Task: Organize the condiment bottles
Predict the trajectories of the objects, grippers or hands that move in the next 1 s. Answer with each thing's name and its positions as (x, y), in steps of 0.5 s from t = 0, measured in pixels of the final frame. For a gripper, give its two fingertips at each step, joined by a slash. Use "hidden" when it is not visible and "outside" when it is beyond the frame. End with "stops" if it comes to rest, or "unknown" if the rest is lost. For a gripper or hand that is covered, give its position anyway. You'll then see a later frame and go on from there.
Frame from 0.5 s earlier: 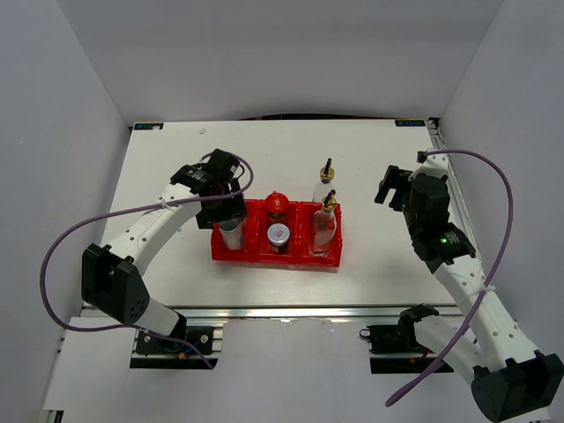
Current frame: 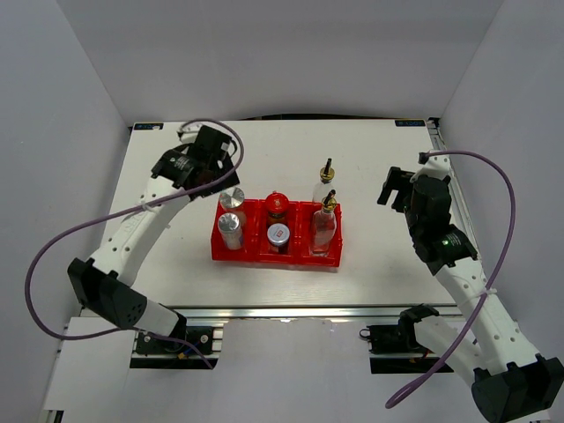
robot's left gripper: (195, 193)/(227, 182) (142, 198)/(168, 179) (126, 227)/(152, 206)
robot's right gripper: (386, 183)/(418, 189) (405, 185)/(436, 195) (406, 204)/(433, 218)

